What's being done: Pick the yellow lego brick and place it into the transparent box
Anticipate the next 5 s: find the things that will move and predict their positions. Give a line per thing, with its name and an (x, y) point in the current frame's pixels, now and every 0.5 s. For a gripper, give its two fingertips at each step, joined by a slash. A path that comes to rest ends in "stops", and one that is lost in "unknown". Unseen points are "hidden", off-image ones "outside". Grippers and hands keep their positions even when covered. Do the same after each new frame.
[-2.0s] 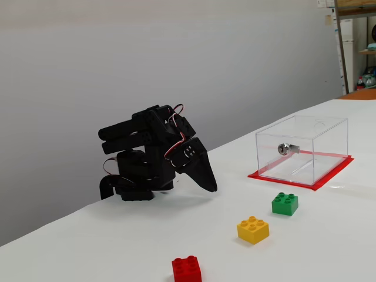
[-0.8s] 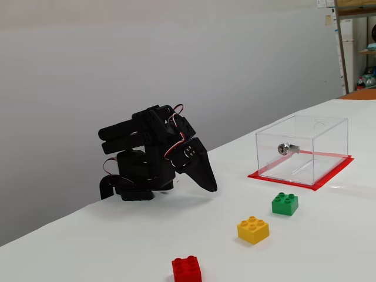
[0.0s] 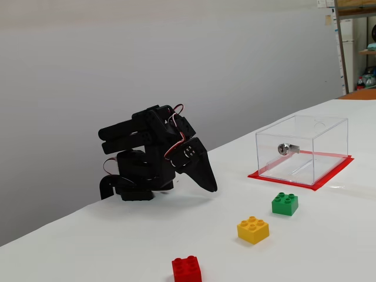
gripper: (213, 192)/(213, 192) (213, 192)/(213, 192) (217, 175)/(217, 175) (224, 151)/(224, 151) (202, 163)/(202, 163) (231, 183)/(231, 183) (234, 192)/(222, 197) (238, 198)/(214, 208) (252, 212)/(231, 225) (258, 216)/(236, 229) (260, 223)/(239, 236)

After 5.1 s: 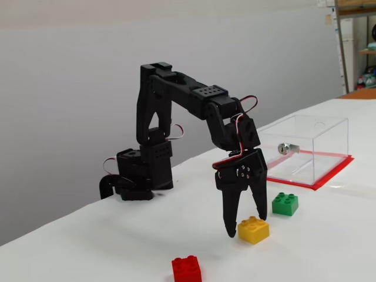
yellow lego brick: (253, 230) (253, 230) (253, 230) (256, 221) (259, 203) (265, 153) (283, 101) (293, 83) (298, 92) (304, 102) (308, 138)
gripper: (260, 226)/(239, 240) (260, 228)/(240, 241) (261, 228)/(251, 234) (261, 228)/(251, 234) (268, 202)/(258, 207) (272, 142)/(265, 146) (286, 97)/(285, 99) (293, 79)/(296, 80) (303, 98)/(308, 99) (301, 97)/(306, 98) (301, 97)/(311, 99)

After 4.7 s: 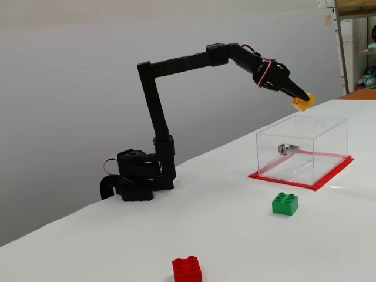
yellow lego brick: (304, 102) (311, 162) stops
gripper: (301, 97)/(306, 98) (301, 97)/(311, 99) (304, 97)/(314, 99) (293, 86)/(293, 86) (254, 116)/(254, 116) (235, 153)/(235, 153) (228, 163)/(228, 163) (226, 180)/(226, 180) (226, 188)/(226, 188) (226, 188)/(226, 188) (222, 191)/(221, 191)

